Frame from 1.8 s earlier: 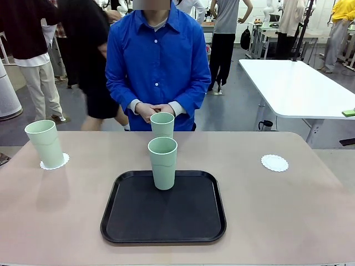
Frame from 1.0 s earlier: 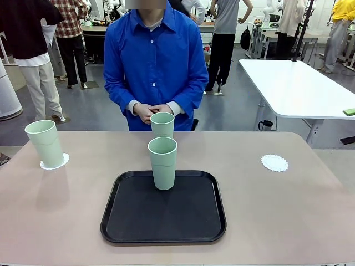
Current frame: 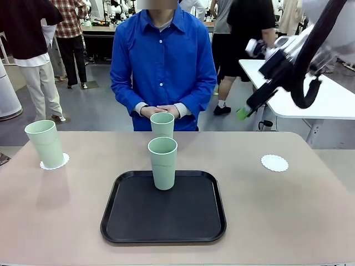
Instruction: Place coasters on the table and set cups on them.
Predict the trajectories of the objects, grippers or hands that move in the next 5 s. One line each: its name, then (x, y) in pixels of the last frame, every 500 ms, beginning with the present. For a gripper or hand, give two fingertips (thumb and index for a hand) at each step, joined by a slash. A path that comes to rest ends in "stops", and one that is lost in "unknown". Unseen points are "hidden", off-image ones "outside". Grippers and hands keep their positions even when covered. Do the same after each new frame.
hand on the right: (158, 107)/(159, 117) (161, 112)/(161, 121) (163, 115)/(162, 124) stops
robot's right gripper: (245, 116)/(237, 119) (226, 135)/(218, 145) (225, 133)/(218, 143) (217, 115)/(215, 127) (201, 137)/(206, 156) (199, 154)/(202, 172) (195, 157)/(196, 175) (193, 156)/(195, 174) (178, 163)/(180, 181) (176, 163)/(177, 181) (172, 162)/(173, 180)

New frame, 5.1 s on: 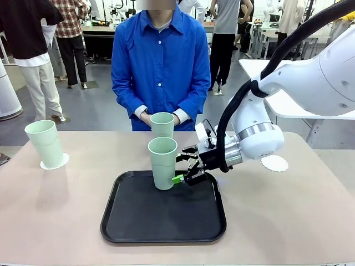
light green cup: (163, 163) (163, 163) (163, 163) (162, 163) (161, 157) (164, 135) (171, 105) (209, 97) (281, 89) (291, 93) (291, 94)
robot's right gripper: (172, 162)/(173, 181) (169, 159)/(170, 178) (165, 159)/(166, 177) (158, 164)/(158, 172) (158, 160)/(160, 175) (164, 121)/(163, 134) (168, 105)/(166, 118) (206, 95)/(202, 106) (280, 89)/(274, 96) (286, 93)/(282, 99) (287, 93)/(282, 99)

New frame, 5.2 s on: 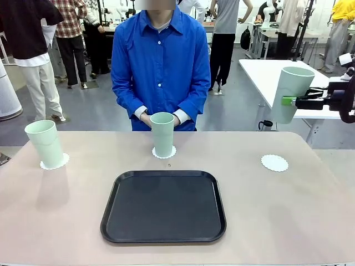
light green cup: (291, 94) (287, 109) (284, 123) (282, 136) (281, 140) (281, 143) (281, 144) stops
robot's right gripper: (286, 95)/(281, 102) (279, 119)/(277, 129) (280, 128)/(279, 137) (277, 134)/(277, 143) (277, 138)/(278, 147) (276, 140)/(278, 149) (276, 140)/(278, 149) (277, 141)/(280, 152) (277, 141)/(280, 152) (278, 143)/(281, 154) (280, 145)/(283, 155)

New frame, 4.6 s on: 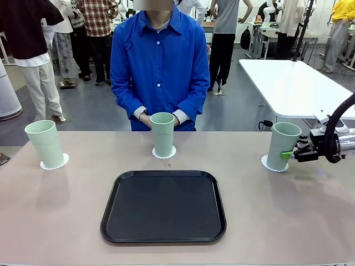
robot's right gripper: (278, 144)/(282, 155) (280, 145)/(284, 156) (282, 146)/(286, 157) (285, 149)/(288, 160) (296, 148)/(299, 159) (326, 141)/(322, 150) outside outside outside/(353, 114) stops

